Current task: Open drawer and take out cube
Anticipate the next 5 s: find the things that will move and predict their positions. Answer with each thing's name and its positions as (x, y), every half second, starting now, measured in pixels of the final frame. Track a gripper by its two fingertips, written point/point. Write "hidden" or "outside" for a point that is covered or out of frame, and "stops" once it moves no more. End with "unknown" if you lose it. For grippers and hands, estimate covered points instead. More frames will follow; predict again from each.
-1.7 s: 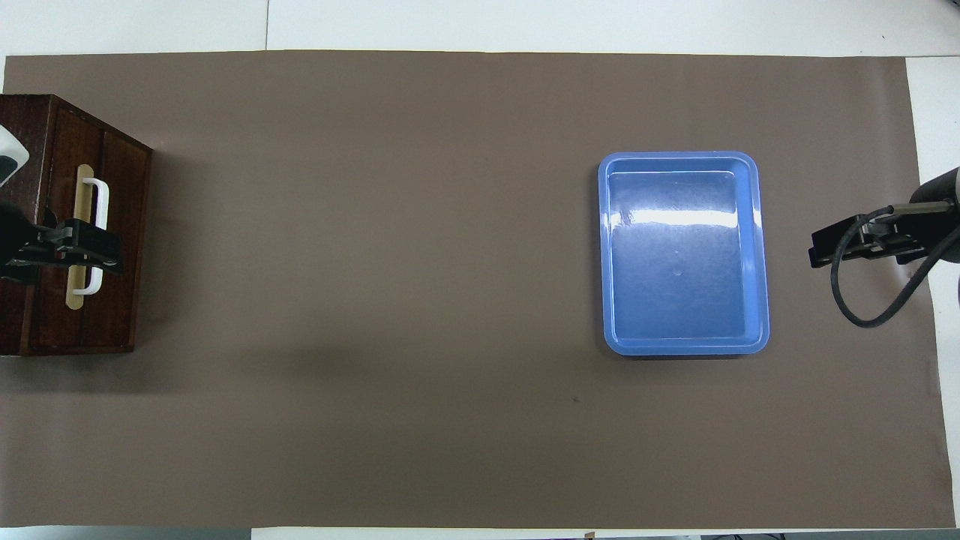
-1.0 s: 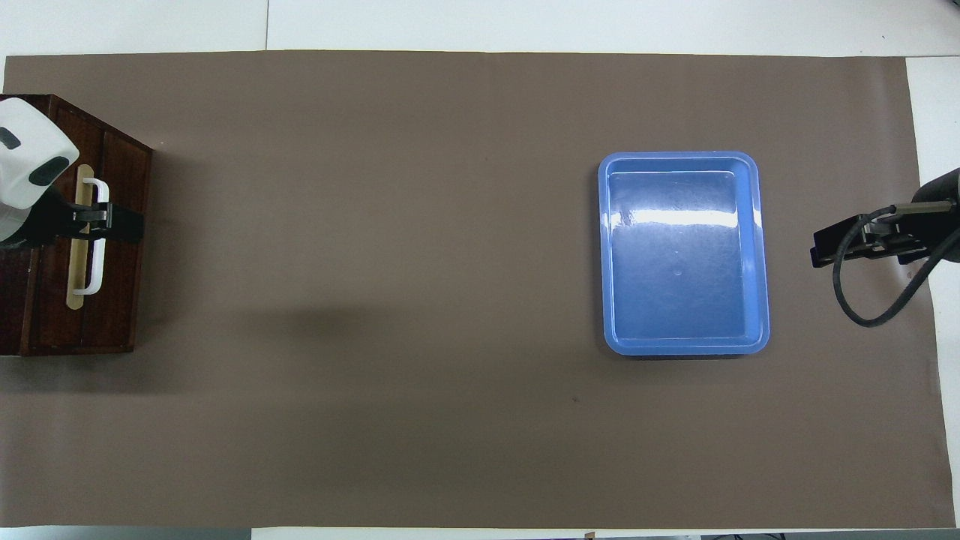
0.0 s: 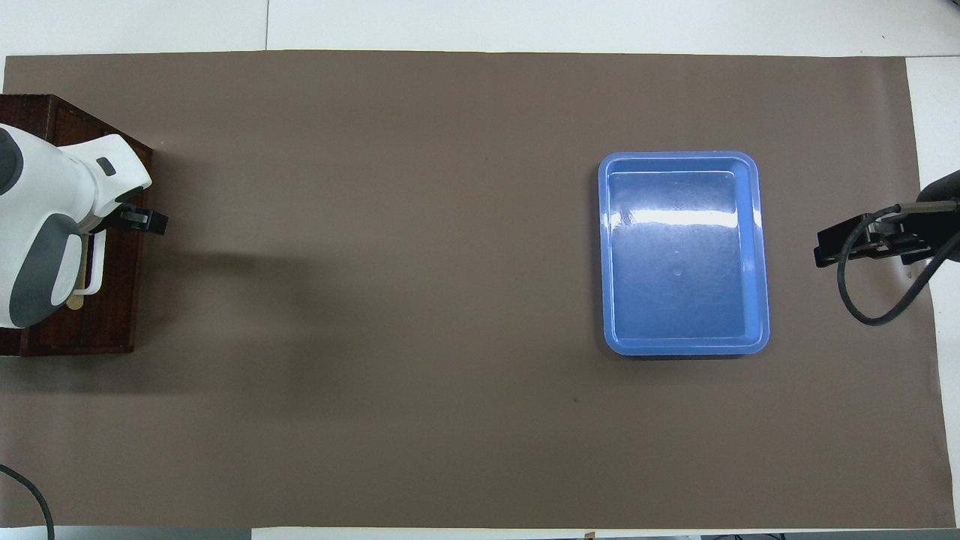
wooden drawer with white handle: (6, 233) (6, 233) (6, 233) (6, 233) (6, 233) (90, 233) (120, 233) stops
robot's left gripper: (148, 224)/(80, 209) (212, 226)/(148, 207) (186, 225)/(120, 208) (160, 221)/(92, 208) (161, 225)/(94, 212) (279, 228)/(217, 216) (274, 223)/(209, 217) (181, 168)/(116, 202) (143, 181)/(107, 238) (125, 207)/(121, 269) (146, 209)/(152, 265)
robot's right gripper: (902, 254)/(822, 256) (904, 254)/(824, 256) (912, 254)/(832, 255) (914, 254)/(833, 254) (915, 254)/(834, 254) (915, 254)/(834, 254) (915, 254)/(834, 254) (915, 254)/(834, 254) (915, 254)/(834, 254) (910, 257)/(830, 257) (798, 309)/(727, 280)

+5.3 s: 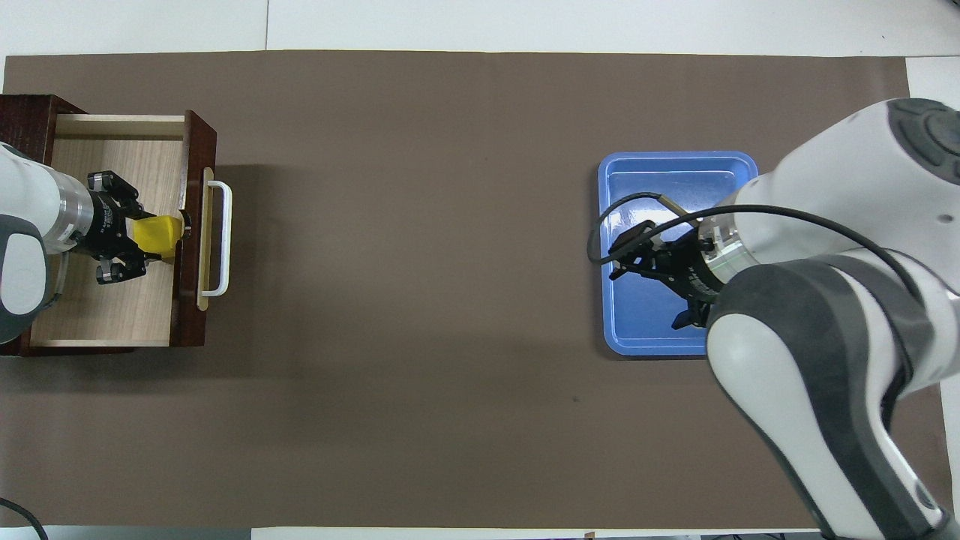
yellow cube: (156, 235) (187, 212) (324, 238) (396, 266) (410, 273) (412, 277) (416, 281) (418, 283) (418, 283) (418, 281) (423, 263)
robot's left gripper: (147, 219)/(151, 253) (158, 183)/(160, 224) (318, 221)/(328, 258) (379, 252)/(390, 287) (391, 258)/(403, 293) (395, 264)/(407, 298) (397, 268)/(409, 302) (398, 268)/(409, 303) (397, 268)/(409, 303) (396, 265)/(407, 300) (366, 238)/(380, 298)
robot's right gripper: (681, 318)/(622, 275) (550, 312)/(517, 258) (525, 324)/(498, 268) (499, 312)/(480, 257) (465, 306)/(448, 250) (447, 320)/(428, 263) (429, 318)/(410, 260) (429, 315)/(411, 258) (424, 307)/(411, 259) (420, 300)/(411, 265) (425, 284)/(417, 249)

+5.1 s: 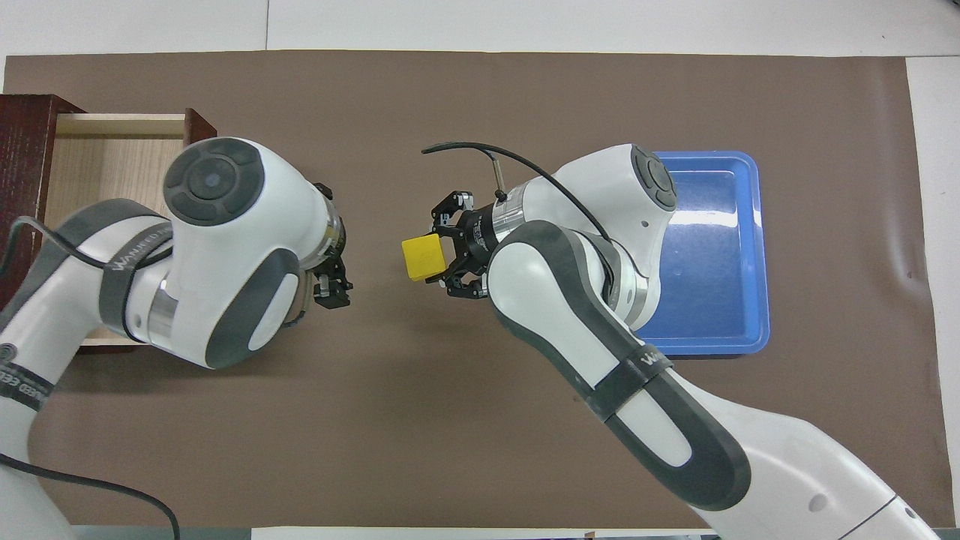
wooden drawer with white handle: (120, 233) (117, 232) (82, 228) (13, 230) (10, 231) stops
yellow cube: (425, 256) (556, 186) (668, 203) (674, 232) (675, 246) stops
robot's left gripper: (331, 221)/(342, 282) (212, 187)/(216, 249) (155, 182)/(154, 244) (74, 184)/(74, 246) (69, 186)/(67, 248) (66, 188)/(62, 250) (91, 190)/(64, 250) (147, 215)/(76, 249) (180, 256)/(101, 275) (176, 262)/(97, 279) (174, 262)/(95, 279)
robot's right gripper: (431, 277)/(424, 242) (555, 204)/(555, 169) (660, 221)/(658, 190) (666, 251)/(664, 221) (669, 263)/(666, 233) (672, 268)/(669, 227) (676, 272)/(672, 221) (695, 254)/(684, 198) (772, 244)/(734, 184) (868, 228)/(793, 214) (906, 236)/(826, 246)

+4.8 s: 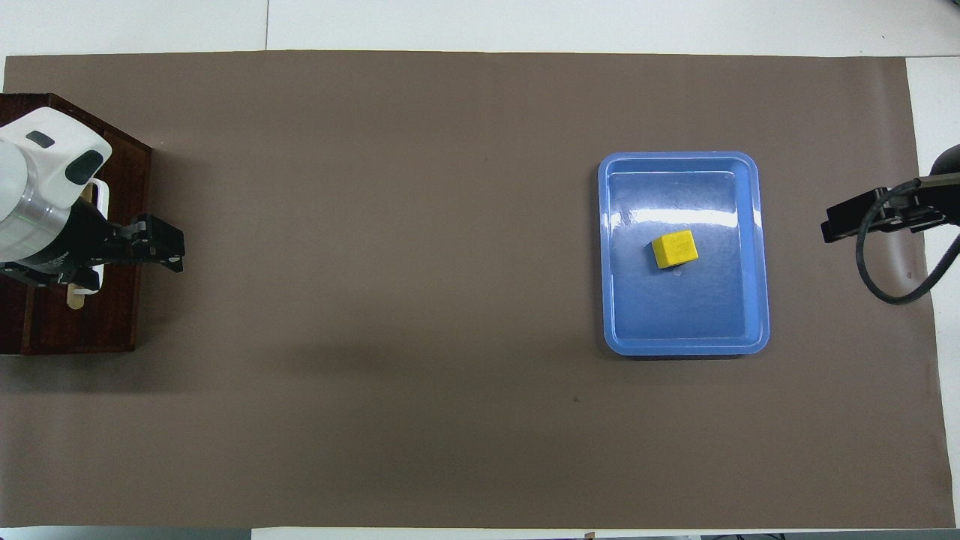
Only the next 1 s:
robot's left gripper: (174, 262)/(96, 279) (161, 266)/(83, 281) (142, 263)/(63, 277)
robot's right gripper: (911, 222)/(830, 232) (891, 251)/(815, 260) (911, 248)/(833, 256)

